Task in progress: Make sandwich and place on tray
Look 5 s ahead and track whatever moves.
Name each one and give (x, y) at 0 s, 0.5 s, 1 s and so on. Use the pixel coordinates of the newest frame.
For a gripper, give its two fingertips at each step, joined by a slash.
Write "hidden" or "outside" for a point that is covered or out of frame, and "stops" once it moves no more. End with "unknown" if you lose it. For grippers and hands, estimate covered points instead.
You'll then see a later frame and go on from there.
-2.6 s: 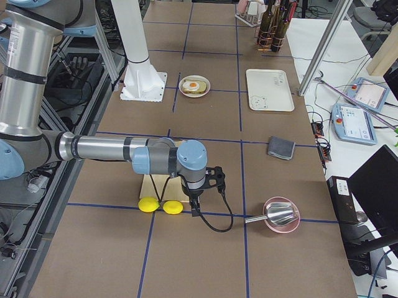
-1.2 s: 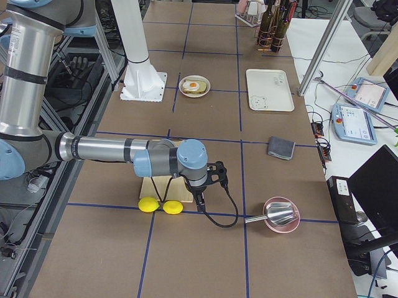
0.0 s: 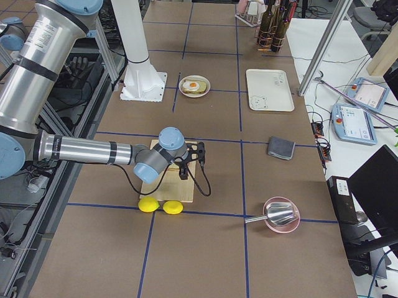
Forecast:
plain bread slice: (176, 164) (176, 164) (176, 164) (176, 164) (176, 164) (176, 164) (176, 164) hidden hidden hidden (199, 97)
robot's right gripper: (186, 157)/(187, 175) (183, 155)/(183, 170) (180, 159)/(180, 172) (180, 163)/(180, 173) (180, 166)/(180, 169) (179, 165)/(179, 169) (179, 165)/(179, 168) (179, 165)/(179, 166) (178, 157)/(178, 157) (187, 139)/(187, 140) (205, 111)/(205, 112)

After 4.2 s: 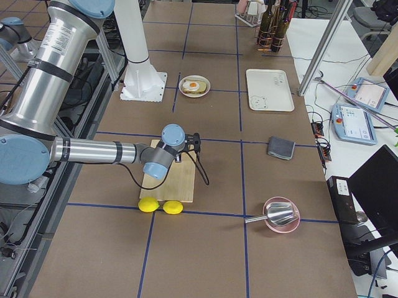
plain bread slice: hidden hidden (199, 97) (197, 89) (195, 82) stops
robot's right gripper: (179, 150)/(180, 151) (195, 129)/(195, 130) (207, 100)/(207, 101) (204, 88)/(204, 88) (198, 85)/(198, 86) (199, 84)/(199, 84) (200, 85)/(200, 86) (202, 82)/(204, 92) (213, 84)/(214, 98) (227, 108)/(231, 121) (231, 146)/(239, 161)

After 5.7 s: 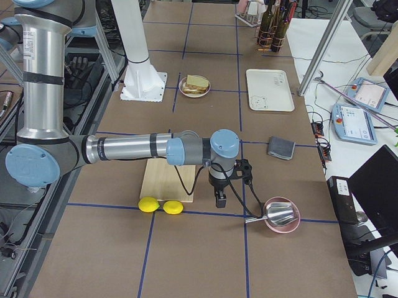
plain bread slice: (197, 81) (197, 81) (197, 81) (197, 81) (197, 81) (197, 81) (197, 81) (197, 81) (197, 81) (203, 79) (209, 76)
round white plate: (195, 86) (195, 86) (195, 86) (195, 86) (195, 86) (195, 86) (195, 86) (195, 86) (195, 86) (200, 84) (206, 80)
bread slice with fried egg: (194, 87) (194, 87) (194, 87) (194, 87) (194, 87) (194, 87) (194, 87) (194, 87) (194, 87) (200, 84) (206, 81)
robot's left gripper: outside outside (237, 1)/(231, 5) (220, 24)/(217, 27) (204, 50)/(203, 53) (201, 67)/(201, 70) (200, 72)/(200, 73) (199, 74)/(199, 76) (196, 76)/(196, 77) (196, 77)/(196, 77) (199, 75)/(199, 75)

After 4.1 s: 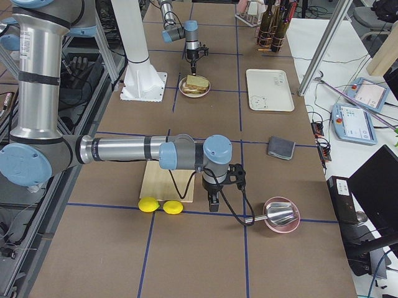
plain bread slice: (197, 81) (204, 78) (210, 75) (222, 74) (246, 76) (264, 79) (270, 82) stops
round white plate: (195, 86) (201, 83) (207, 80) (218, 78) (242, 80) (260, 83) (266, 86) stops
bread slice with fried egg: (194, 87) (200, 84) (207, 81) (218, 79) (242, 81) (260, 84) (266, 87) stops
robot's left gripper: (196, 76)/(196, 77) (196, 77)/(196, 77) (200, 74)/(200, 74) (219, 66)/(219, 66) (243, 67)/(243, 67) (260, 73)/(260, 73) (264, 75)/(264, 75) (265, 73)/(267, 75) (266, 62)/(267, 67) (254, 40)/(252, 45) (246, 12)/(242, 18)
robot's right gripper: (210, 187)/(212, 208) (210, 187)/(212, 208) (209, 188)/(212, 209) (209, 188)/(211, 209) (208, 188)/(210, 209) (207, 188)/(209, 210) (206, 189)/(208, 210) (206, 188)/(208, 210) (205, 187)/(207, 208) (202, 187)/(204, 208) (201, 188)/(203, 209)

